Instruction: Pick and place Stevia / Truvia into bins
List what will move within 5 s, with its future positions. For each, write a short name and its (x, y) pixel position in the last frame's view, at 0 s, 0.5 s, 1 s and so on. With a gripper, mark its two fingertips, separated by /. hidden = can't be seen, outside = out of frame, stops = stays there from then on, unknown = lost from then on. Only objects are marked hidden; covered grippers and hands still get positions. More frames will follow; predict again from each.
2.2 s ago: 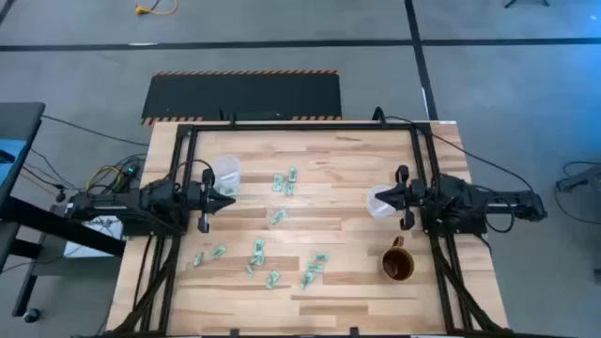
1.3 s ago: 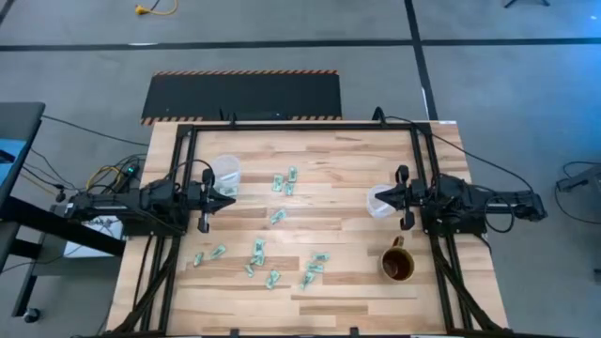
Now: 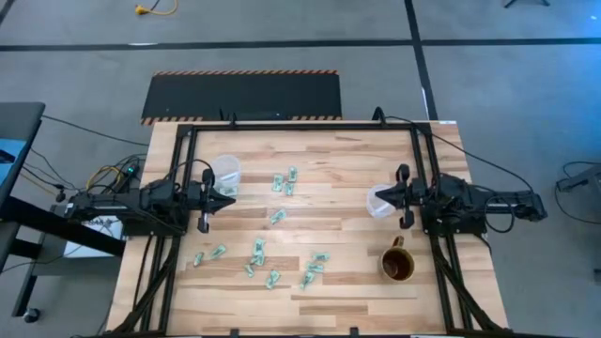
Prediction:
clear plastic cup: (225, 173) (225, 173) (225, 173) (225, 173) hidden (225, 173) (225, 173) (228, 168) (232, 162) (235, 160) (247, 175)
robot's left gripper: (236, 201)/(236, 201) (231, 199)/(231, 199) (227, 197)/(227, 197) (235, 173)/(235, 173) (239, 178)/(239, 178) (231, 184)/(231, 184) (233, 174)/(233, 174) (220, 153)/(220, 153) (234, 165)/(234, 165) (247, 177)/(247, 177) (264, 194)/(264, 194)
robot's right gripper: (375, 193)/(375, 193) (413, 170)/(413, 170) (407, 175)/(407, 175) (400, 178)/(400, 178) stops

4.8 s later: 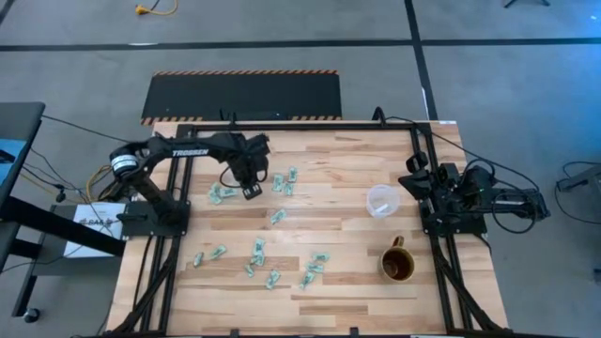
clear plastic cup: (238, 171) (262, 182) (264, 190) stops
robot's left gripper: (253, 189)/(253, 189) (273, 194)/(273, 194) (267, 188)/(267, 188) (259, 187)/(259, 187) (231, 174)/(231, 174) (226, 182)/(228, 186) (226, 183)/(231, 193) (222, 185)/(227, 195) (220, 189)/(226, 198) (222, 187)/(227, 195) (225, 192)/(229, 199)

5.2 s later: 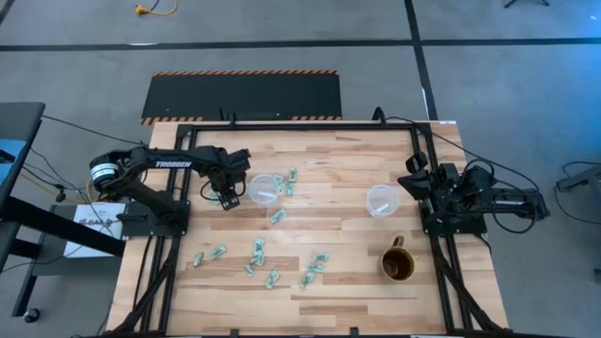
green sweetener packet: hidden hidden hidden hidden hidden hidden (225, 191) hidden hidden hidden (268, 197)
robot's left gripper: (225, 191)/(229, 200) (221, 180)/(225, 190) (225, 187)/(227, 195) (226, 187)/(228, 195) (227, 185)/(229, 194) (228, 190)/(229, 191) (232, 179)/(232, 179) (256, 162)/(256, 162) (264, 185)/(264, 185) (264, 190)/(265, 193) (242, 181)/(247, 188)

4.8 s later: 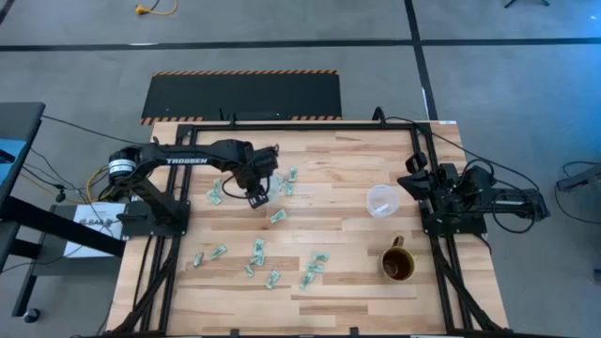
green sweetener packet: (214, 197) (214, 197) (214, 197) (214, 197) (214, 197) (216, 191) hidden (263, 181) (265, 190) stops
robot's left gripper: (252, 188)/(256, 195) (222, 173)/(231, 177) (213, 184)/(222, 184) (215, 187)/(223, 187) (216, 188)/(223, 188) (224, 183)/(224, 183) (251, 162)/(251, 162) (267, 185)/(267, 185) (263, 187)/(264, 189) (247, 180)/(251, 185) (213, 179)/(220, 182)

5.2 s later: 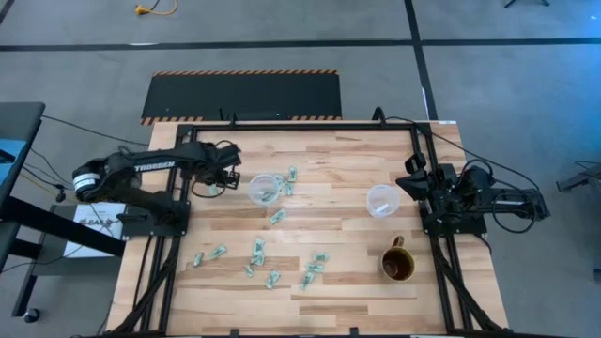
green sweetener packet: (214, 189) hidden hidden hidden hidden hidden hidden (263, 174) (266, 183) hidden (269, 193)
robot's left gripper: (212, 181)/(219, 182) (211, 190)/(218, 190) (211, 190)/(218, 191) (211, 189)/(217, 189) (210, 191)/(217, 192) (217, 191)/(217, 191) (236, 169)/(236, 169) (264, 181)/(264, 181) (266, 188)/(266, 189) (269, 183)/(271, 189) (269, 152)/(274, 158)

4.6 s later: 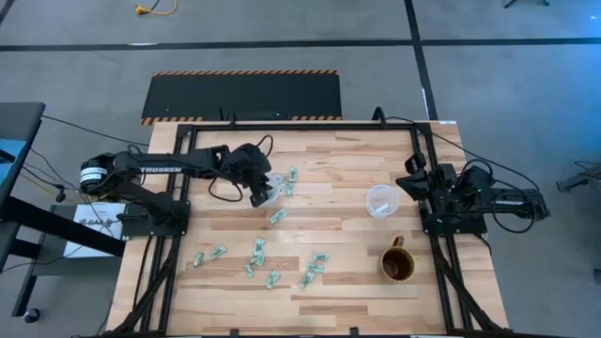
robot's left gripper: (270, 181)/(273, 188) (272, 149)/(277, 155) (289, 156)/(294, 161) (287, 164)/(293, 168) (289, 169)/(295, 174) (289, 171)/(296, 175) (289, 172)/(296, 176) (290, 174)/(296, 178) (294, 172)/(294, 172) (287, 165)/(287, 165) (268, 178)/(268, 178)

